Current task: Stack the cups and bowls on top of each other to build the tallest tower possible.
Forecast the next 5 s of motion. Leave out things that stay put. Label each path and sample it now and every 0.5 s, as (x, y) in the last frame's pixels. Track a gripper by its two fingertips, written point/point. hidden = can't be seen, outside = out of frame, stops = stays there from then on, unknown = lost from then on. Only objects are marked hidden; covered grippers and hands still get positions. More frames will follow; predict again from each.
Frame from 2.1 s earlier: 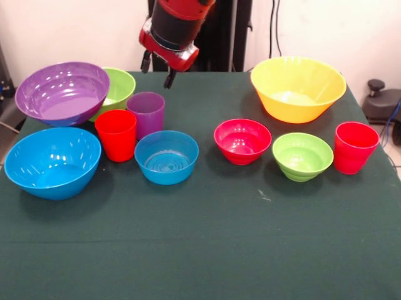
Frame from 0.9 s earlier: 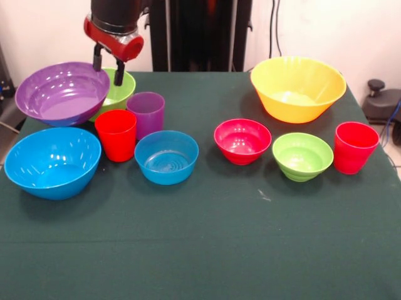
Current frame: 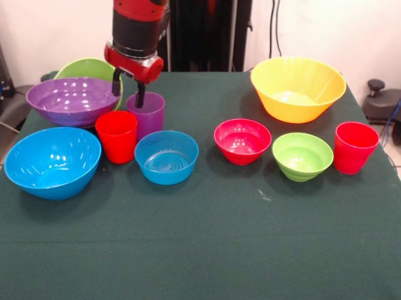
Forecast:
purple bowl: (74, 102) (77, 100) (78, 99) (78, 99) (78, 99) (87, 93) (94, 79) (92, 83) (92, 83) (90, 76) (85, 52)
purple cup: (146, 116) (146, 116) (146, 116) (146, 116) (146, 116) (152, 110) (151, 108) (144, 111) (143, 110) (141, 96) (137, 68)
large green bowl: (88, 88) (90, 87) (89, 87) (88, 87) (88, 87) (96, 90) (98, 93) stops
gripper: (137, 106)/(121, 97) (147, 109)/(130, 100) (143, 102)/(125, 93) (137, 97)/(120, 87) (139, 99)/(122, 90) (143, 106)/(126, 97) (140, 110)/(125, 102) (134, 106)/(128, 103) (134, 106)/(128, 103) (129, 92)/(128, 91) (125, 58)/(125, 58)

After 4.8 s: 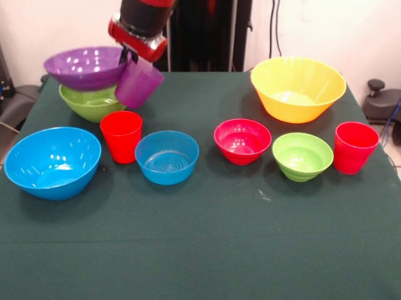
purple bowl: (87, 68) (83, 37) (90, 31) (98, 32) (108, 36) (114, 34) (121, 31) (129, 38) (137, 49) (143, 63) (149, 74)
purple cup: (138, 82) (136, 53) (143, 46) (152, 46) (163, 50) (170, 50) (181, 48) (192, 56) (201, 67) (207, 80) (213, 92)
gripper: (127, 74)/(127, 74) (125, 45)/(125, 45) (130, 33)/(129, 33) (139, 37)/(139, 37) (150, 43)/(150, 43) (156, 40)/(156, 40) (164, 38)/(164, 38) (178, 42)/(177, 42) (184, 55)/(183, 55) (191, 70)/(191, 70) (196, 82)/(196, 81)

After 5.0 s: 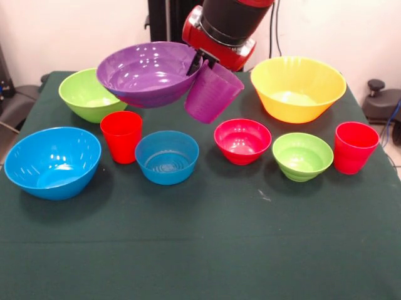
purple bowl: (149, 74) (146, 75) (134, 77) (132, 85) (135, 88) (145, 86) (157, 81) (160, 72) (163, 70) (163, 80) (154, 99)
purple cup: (213, 92) (210, 93) (199, 97) (196, 106) (199, 108) (208, 106) (219, 98) (225, 87) (229, 85) (228, 94) (218, 111)
gripper: (196, 82)/(196, 82) (195, 84)/(194, 83) (181, 86)/(181, 86) (179, 96)/(179, 96) (181, 98)/(181, 98) (191, 98)/(190, 98) (202, 88)/(202, 88) (208, 77)/(208, 77) (211, 74)/(210, 74) (213, 84)/(212, 84) (201, 104)/(200, 104)

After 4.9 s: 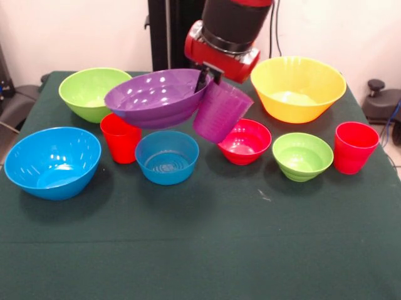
purple bowl: (158, 99) (140, 102) (113, 95) (102, 93) (104, 92) (111, 90) (117, 88) (123, 89) (129, 92) (128, 94) (126, 97)
purple cup: (222, 111) (200, 114) (173, 108) (161, 107) (163, 105) (168, 103) (173, 102) (180, 103) (185, 105) (184, 107) (182, 111)
gripper: (206, 99)/(206, 99) (186, 105)/(186, 105) (158, 99)/(158, 99) (145, 97)/(145, 97) (149, 97)/(149, 97) (155, 94)/(155, 94) (159, 93)/(159, 93) (166, 94)/(165, 94) (171, 97)/(171, 97) (171, 99)/(171, 99) (168, 102)/(168, 102)

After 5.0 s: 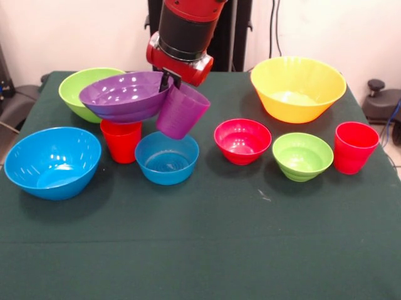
purple bowl: (126, 97) (123, 98) (123, 99) (128, 98) (132, 98) (132, 98) (131, 97) (138, 100) (164, 113) stops
purple cup: (182, 111) (177, 114) (175, 116) (177, 119) (178, 122) (179, 121) (175, 115) (166, 116) (173, 150) (168, 155) (169, 156)
small translucent blue bowl: (167, 157) (167, 157) (167, 157) (167, 157) (167, 157) (167, 157) (167, 157) (169, 160) (173, 166) stops
gripper: (168, 102)/(168, 102) (164, 107)/(164, 107) (163, 107)/(162, 107) (173, 112)/(154, 103) (173, 113)/(154, 103) (173, 113)/(154, 104) (167, 106)/(148, 96) (149, 84)/(129, 73) (144, 75)/(122, 65) (154, 74)/(131, 64) (158, 75)/(135, 66)

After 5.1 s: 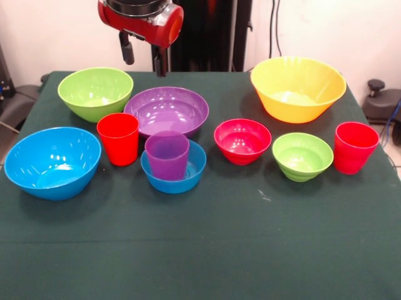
gripper: (158, 75)/(135, 66) (161, 75)/(138, 66) (173, 86)/(150, 78) (190, 102)/(167, 96) (212, 101)/(190, 96) (215, 98)/(194, 93) (225, 91)/(205, 86) (235, 84)/(215, 79) (233, 85)/(214, 79) (228, 87)/(210, 80) (217, 91)/(200, 83)

